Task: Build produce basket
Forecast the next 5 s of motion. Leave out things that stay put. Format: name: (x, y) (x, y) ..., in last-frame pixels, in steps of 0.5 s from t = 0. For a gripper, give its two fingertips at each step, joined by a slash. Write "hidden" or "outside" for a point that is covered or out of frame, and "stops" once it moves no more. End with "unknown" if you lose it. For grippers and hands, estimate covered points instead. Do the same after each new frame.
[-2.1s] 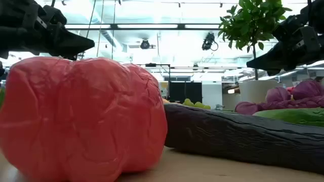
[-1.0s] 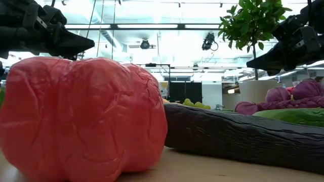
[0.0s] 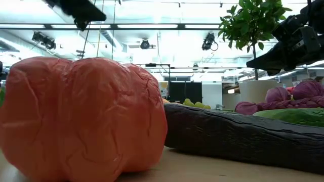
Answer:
robot's left gripper: (108, 19)/(108, 17) outside outside (111, 14)/(113, 4) (51, 39)/(64, 24) (13, 56)/(33, 43) (6, 79)/(11, 74) (23, 92)/(25, 89) outside (4, 113)/(9, 109) (6, 109)/(10, 107)
robot's right gripper: (246, 66)/(246, 67) (246, 66)/(245, 66) (242, 49)/(242, 49) (224, 30)/(224, 30) (212, 14)/(212, 15) (216, 29)/(216, 31) (212, 31)/(217, 47) (211, 27)/(218, 49) (211, 27)/(219, 50) (213, 29)/(220, 51) (212, 31)/(219, 52)

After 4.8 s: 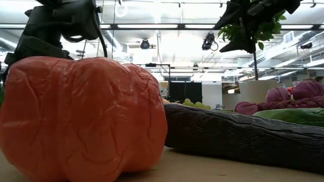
robot's left gripper: (11, 113)/(15, 110) (38, 81)/(43, 75) (62, 91)/(75, 84) (62, 114)/(80, 111) (61, 108)/(79, 101) (92, 71)/(108, 59) (121, 43)/(134, 25) (125, 27)/(138, 8) (125, 25)/(140, 7) (126, 24)/(140, 6) (127, 20)/(141, 2)
robot's right gripper: (212, 31)/(219, 52) (213, 31)/(219, 52) (214, 31)/(221, 53) (218, 30)/(223, 53) (233, 51)/(239, 69) (238, 71)/(246, 87) (235, 69)/(243, 85) (221, 94)/(232, 101) (192, 95)/(203, 100) (191, 107)/(202, 112) (191, 108)/(203, 112)

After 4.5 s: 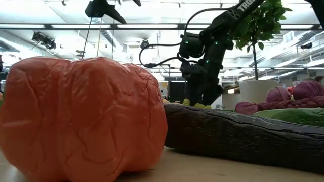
green grape bunch: (196, 107) (193, 104) (191, 102) (183, 96) (156, 76) (129, 56) hidden hidden hidden hidden hidden
robot's left gripper: (126, 24)/(140, 6) (127, 20)/(141, 2) (124, 13)/outside (109, 5)/outside outside outside outside outside outside outside outside
robot's right gripper: (191, 107)/(202, 112) (191, 108)/(203, 112) (191, 109)/(197, 111) (182, 80)/(182, 81) (144, 35)/(144, 36) (131, 48)/(132, 50) (132, 43)/(140, 58) (180, 65)/(192, 74) (213, 81)/(223, 88) (229, 94)/(242, 102) (210, 104)/(224, 112)

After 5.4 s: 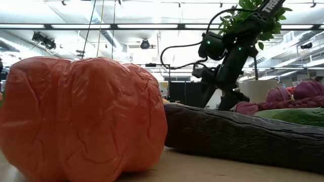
robot's right gripper: (200, 111)/(215, 119) (195, 120)/(204, 123) (198, 117)/(201, 118) (199, 112)/(200, 113) (188, 97)/(201, 104) (179, 110)/(196, 118) (187, 114)/(198, 118) (191, 91)/(198, 97) (204, 90)/(206, 91) (202, 99)/(201, 99) (201, 112)/(200, 113)

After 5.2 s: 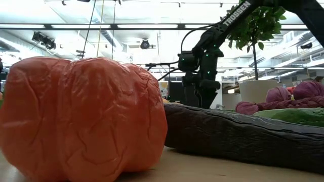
slender dark eggplant: hidden hidden hidden hidden hidden (171, 71) (142, 47) (136, 52) hidden hidden hidden
robot's left gripper: (116, 0)/outside (117, 0)/outside (117, 1)/outside (117, 1)/outside (117, 1)/outside (116, 1)/outside outside outside outside outside outside
robot's right gripper: (203, 114)/(201, 114) (202, 113)/(200, 114) (205, 118)/(204, 118) (201, 118)/(201, 119) (192, 105)/(192, 106) (183, 74)/(184, 77) (142, 51)/(146, 56) (135, 54)/(140, 60) (133, 50)/(142, 62) (162, 73)/(172, 82) (191, 76)/(197, 83)

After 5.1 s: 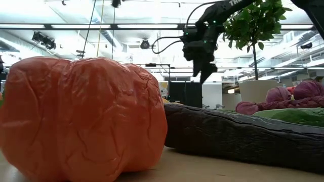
small green cucumber: hidden hidden hidden hidden hidden (241, 110) (228, 92) (204, 69) (182, 51) (175, 46) (169, 35)
robot's left gripper: outside outside (156, 0)/outside outside outside outside outside outside outside outside outside
robot's right gripper: (195, 76)/(202, 83) (231, 87)/(236, 93) (245, 99)/(245, 104) (250, 115)/(247, 117) (251, 120)/(249, 121) (245, 119)/(246, 121) (221, 92)/(224, 96) (199, 68)/(202, 75) (174, 48)/(178, 56) (168, 41)/(170, 50) (159, 31)/(161, 41)

